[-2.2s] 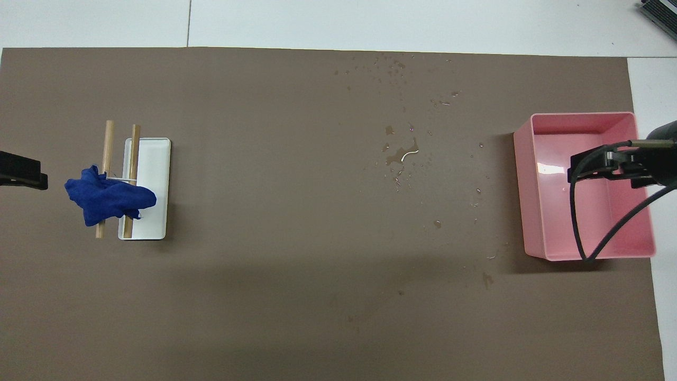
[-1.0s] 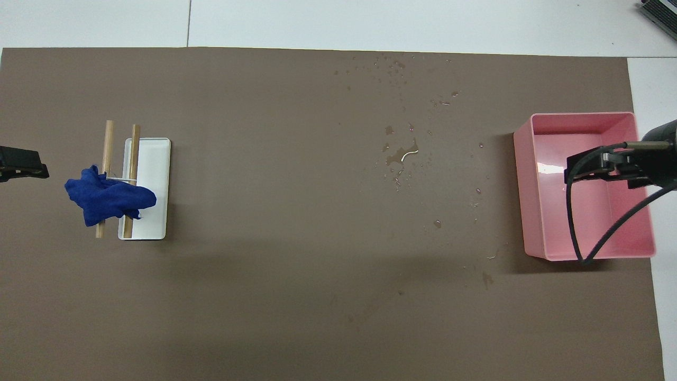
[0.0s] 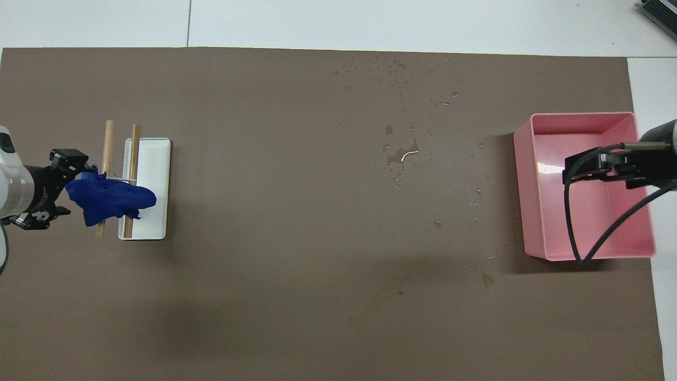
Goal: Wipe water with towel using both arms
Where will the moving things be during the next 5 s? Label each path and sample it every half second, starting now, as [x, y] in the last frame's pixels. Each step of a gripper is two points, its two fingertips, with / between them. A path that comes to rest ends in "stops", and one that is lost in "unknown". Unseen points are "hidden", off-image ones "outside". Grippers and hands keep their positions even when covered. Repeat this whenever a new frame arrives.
blue towel: [108, 197] [109, 197] [118, 191] [169, 176] [273, 185] [374, 200] [425, 202] [427, 191] [433, 161] [434, 119] [423, 67]
robot's left gripper: [86, 168]/[64, 207] [88, 178]/[78, 196] [100, 175]/[96, 184] [154, 157]/[153, 167] [297, 182]/[298, 192] [383, 186]/[386, 197] [408, 189]/[411, 200] [407, 178]/[413, 196] [356, 165]/[371, 229] [205, 131]/[209, 193] [59, 122]/[47, 181]
robot's right gripper: [626, 182]/[567, 177] [628, 182]/[568, 178] [629, 182]/[569, 177] [611, 184]/[555, 165] [517, 198]/[485, 145] [455, 208]/[441, 146] [430, 209]/[421, 151] [424, 185]/[423, 174] [436, 156]/[435, 148] [445, 88]/[444, 81] [430, 57]/[429, 52]

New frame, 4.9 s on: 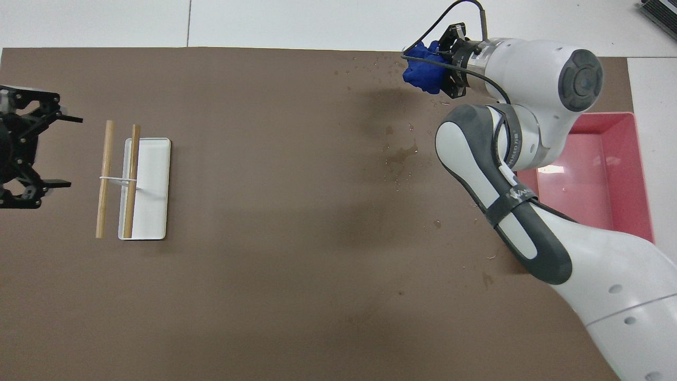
blue towel: [426, 68] [404, 64] [390, 75] [383, 81] [391, 101] [403, 154] [414, 211] [448, 209] [534, 176] [596, 202] [577, 223]
robot's left gripper: [69, 120]/[59, 179] [54, 138]/[18, 185] [47, 137]/[10, 185] [28, 164]/outside [52, 172]/outside [129, 167]/[78, 178] [136, 173]/[86, 184] [144, 177]/[95, 185] [157, 176]/[108, 184] stops
robot's right gripper: [432, 59]/[432, 54] [411, 56]/[411, 52] [393, 69]/[392, 64] [385, 72]/[383, 68] [393, 99]/[391, 95] [406, 156]/[404, 152] [421, 215]/[418, 211] [439, 201]/[436, 197] [531, 165]/[527, 161] [596, 196]/[592, 193] [589, 222]/[575, 215]

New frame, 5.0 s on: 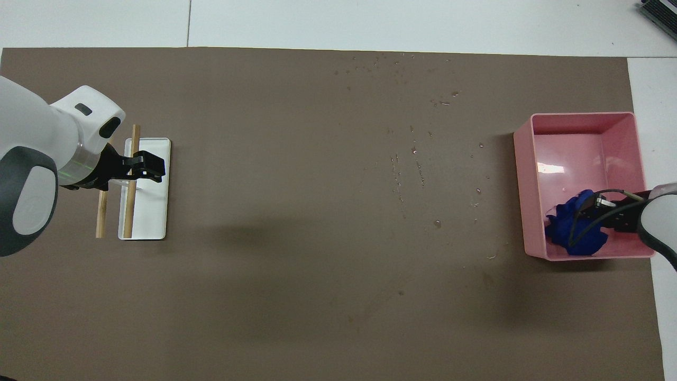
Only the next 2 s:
robot's left gripper: [156, 175]/[106, 184] [156, 175]/[106, 183] [154, 172]/[104, 180] [128, 167]/[72, 178] [100, 170]/[38, 182]
robot's right gripper: [589, 222]/[575, 214] [621, 184]/[579, 177] [623, 163]/[568, 158] [665, 171]/[602, 163] [662, 183]/[599, 175]

